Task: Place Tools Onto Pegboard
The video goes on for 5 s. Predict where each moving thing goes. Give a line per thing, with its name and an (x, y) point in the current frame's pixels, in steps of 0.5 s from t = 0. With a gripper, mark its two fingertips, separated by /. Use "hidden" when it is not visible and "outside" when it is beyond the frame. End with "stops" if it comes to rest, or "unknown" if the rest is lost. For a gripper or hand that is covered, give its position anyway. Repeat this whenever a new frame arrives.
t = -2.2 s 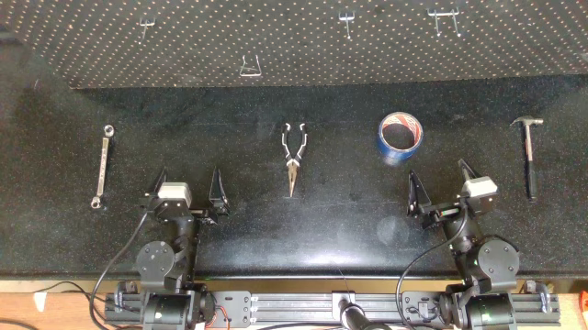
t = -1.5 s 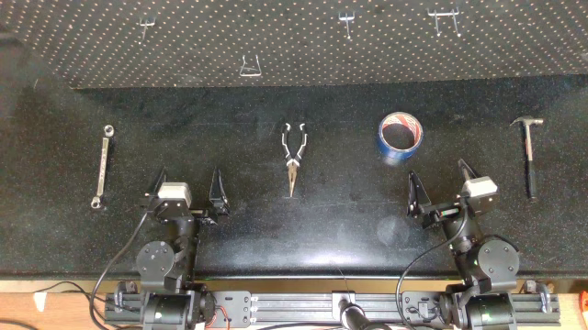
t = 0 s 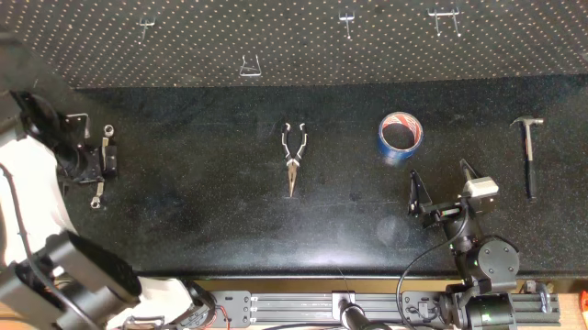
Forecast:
silver ring wrench: (102, 167) (105, 165) (108, 163) (65, 103) (141, 95) (139, 95) (138, 95) (139, 93) (143, 89) (144, 84) (150, 74)
left gripper: (88, 159)/(116, 159) (96, 154)/(115, 154) (103, 149)/(113, 149) (61, 93)/(70, 92) (136, 91)/(144, 89) (134, 91)/(143, 89) (133, 91)/(141, 90) (134, 90)/(142, 88) (138, 85)/(147, 83) (139, 80)/(148, 78) (142, 71)/(159, 69)

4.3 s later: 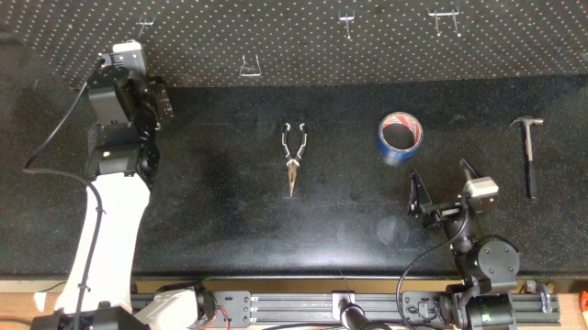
silver ring wrench: (144, 85) (143, 82) (161, 61) (165, 56) stops
black and white needle-nose pliers: (293, 158) (293, 158) (293, 158) (293, 158) (293, 158) (293, 158) (293, 158) (293, 158) (273, 151) hidden hidden
left gripper: (140, 82)/(148, 80) (139, 78)/(147, 76) (147, 61)/(178, 60) (138, 124)/(183, 118) (193, 158)/(234, 146) (260, 139)/(302, 137) (274, 139)/(315, 138) (283, 140)/(305, 140) (264, 126)/(283, 126) (231, 45)/(248, 43) (235, 53)/(264, 52)

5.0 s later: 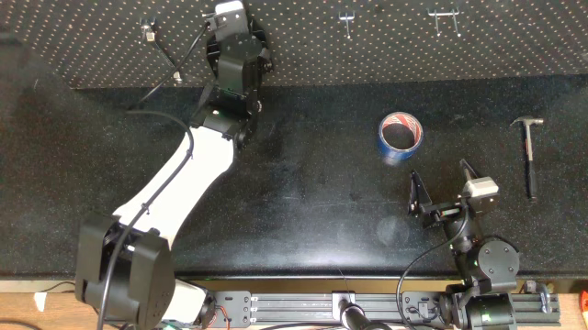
blue tape roll: (400, 137) (400, 137) (400, 137) (400, 137) (400, 135) (390, 111) (350, 36) stops
left gripper: (235, 53)/(264, 52) (175, 84)/(222, 79) (167, 165)/(219, 163) (169, 168)/(221, 167) stops
right gripper: (413, 170)/(461, 159) (413, 170)/(461, 159) (413, 170)/(461, 159) (404, 163)/(452, 154) (372, 135)/(408, 134) (370, 116)/(379, 116) (333, 58)/(346, 56) (328, 79)/(355, 71) (485, 167)/(527, 169) (508, 171)/(542, 171) (520, 167)/(529, 167)

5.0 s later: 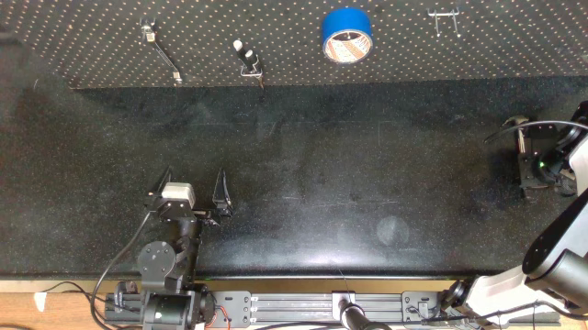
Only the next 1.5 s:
black-handled hammer: (523, 155) (482, 98) (441, 40) (441, 40)
right gripper: (520, 167)/(529, 167) (470, 144)/(497, 144) (421, 122)/(464, 122) (413, 157)/(463, 147)

